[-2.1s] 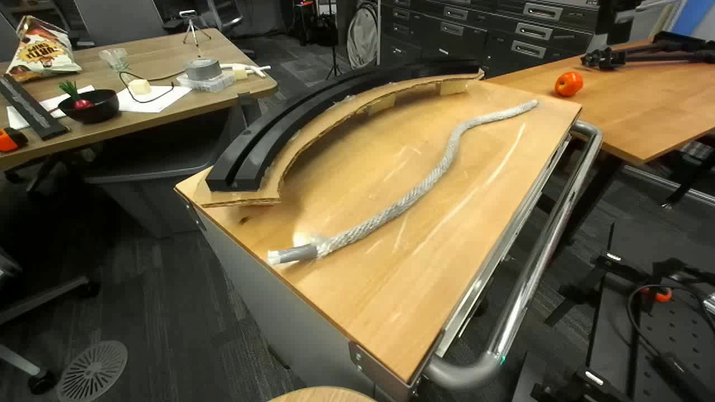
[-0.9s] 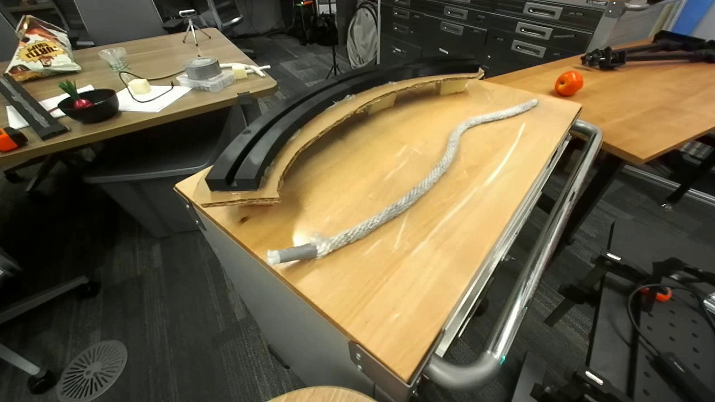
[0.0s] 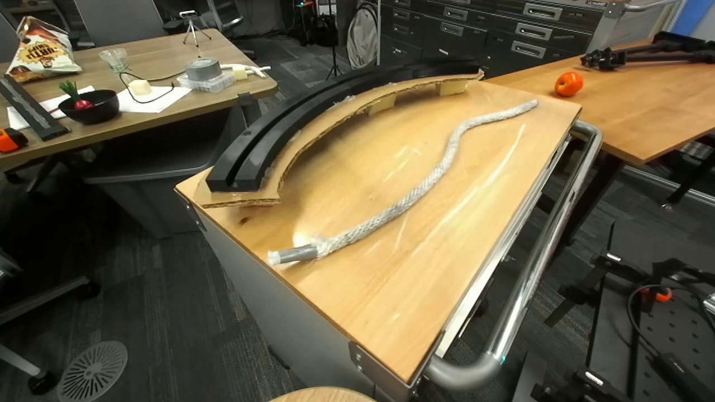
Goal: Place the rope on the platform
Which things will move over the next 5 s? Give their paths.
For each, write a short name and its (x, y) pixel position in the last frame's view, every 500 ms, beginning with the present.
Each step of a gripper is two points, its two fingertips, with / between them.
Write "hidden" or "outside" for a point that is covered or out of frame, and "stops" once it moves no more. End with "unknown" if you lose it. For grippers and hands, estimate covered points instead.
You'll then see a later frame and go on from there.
white braided rope: (420, 185) (420, 185) (420, 185) (420, 185) (420, 185) (420, 185) (419, 184) (418, 184) (410, 172) (394, 146) (386, 130)
gripper: outside (424, 12)/(459, 44) (366, 80)/(405, 109) (372, 105)/(408, 131) (334, 169)/(374, 198) (305, 208)/(352, 240) (306, 238)/(335, 261) (311, 243)/(316, 247) (301, 199)/(305, 203) (287, 111)/(291, 114) (274, 71)/(278, 74)

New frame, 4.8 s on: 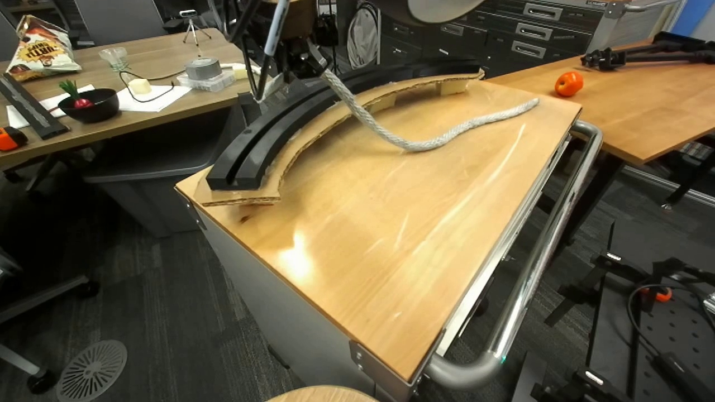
white braided rope: (389, 131) (382, 128) (374, 126) (370, 131) (366, 136) (363, 138) (360, 138) stops
gripper: (283, 75)/(287, 79) (267, 89)/(272, 91) (247, 104)/(252, 105) (252, 137)/(258, 136) (244, 137)/(250, 136) (233, 150)/(239, 150) (232, 152)/(245, 150) (187, 126)/(244, 125) (227, 74)/(290, 82) (314, 57)/(369, 67) (332, 75)/(383, 87)

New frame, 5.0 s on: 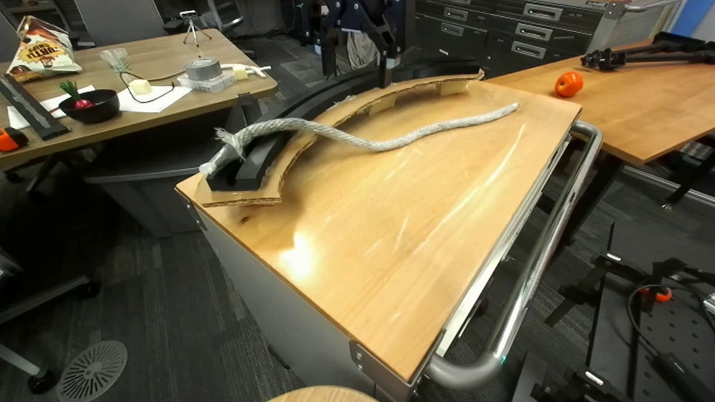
white braided rope: (356, 138) (356, 138) (356, 138) (356, 138) (356, 139) (356, 140) (354, 139) (346, 132) (346, 119) (353, 94) (349, 82)
gripper: (332, 75)/(383, 87) (404, 127)/(445, 147) (414, 129)/(453, 151) (398, 127)/(429, 149) (385, 140)/(409, 158) (385, 143)/(393, 149) (386, 144)/(390, 146) (380, 133)/(384, 136) (384, 105)/(388, 109) (390, 79)/(394, 82) (385, 40)/(390, 43)

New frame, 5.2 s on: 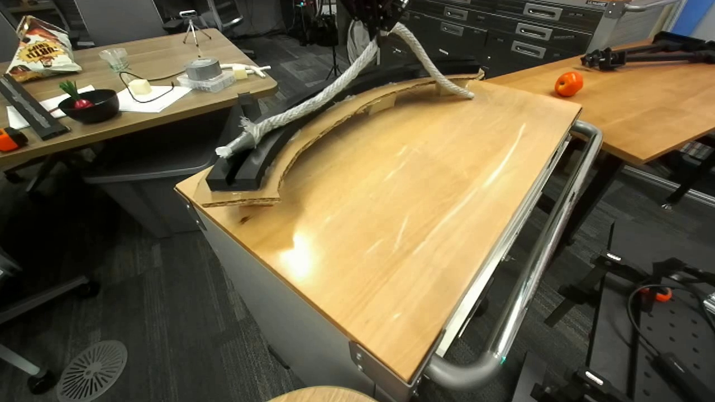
white braided rope: (344, 82) (337, 79) (330, 76) (324, 74) (324, 78) (324, 83) (322, 83) (326, 86) (330, 90) stops
gripper: (375, 42)/(380, 44) (356, 45)/(361, 46) (345, 40)/(351, 41) (337, 36)/(342, 37) (344, 58)/(349, 58) (345, 62)/(351, 62) (335, 54)/(341, 54) (345, 71)/(350, 71) (346, 81)/(357, 80) (339, 65)/(372, 61) (375, 36)/(411, 33)

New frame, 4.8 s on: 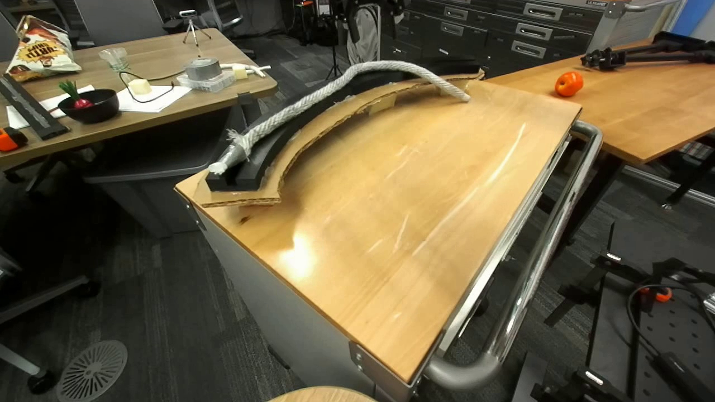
gripper: (360, 42)/(397, 38) (378, 39)/(413, 37) (373, 44)/(402, 46) (398, 60)/(417, 67) (405, 67)/(419, 73) (419, 76)/(424, 81) (428, 80)/(428, 86) (429, 77)/(429, 84) (436, 76)/(436, 85) (441, 52)/(443, 74) (454, 61)/(463, 82)

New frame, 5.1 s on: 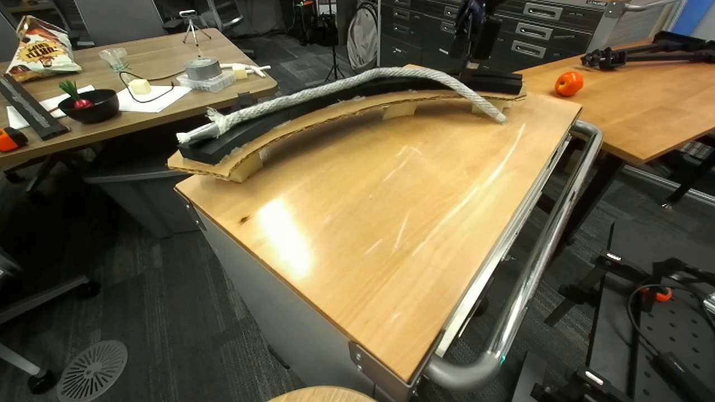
white braided rope: (343, 85) (343, 85) (343, 85) (342, 85) (344, 83) (349, 81) (361, 79) (365, 77) (361, 78) (354, 81) (347, 83)
gripper: (454, 61)/(464, 82) (449, 70)/(454, 90) (442, 78)/(443, 86) (441, 79)/(441, 82) (440, 70)/(440, 73) (446, 62)/(445, 66) (460, 52)/(459, 57) (457, 46)/(457, 51) (442, 54)/(442, 59) (425, 56)/(426, 61) (433, 63)/(434, 68)

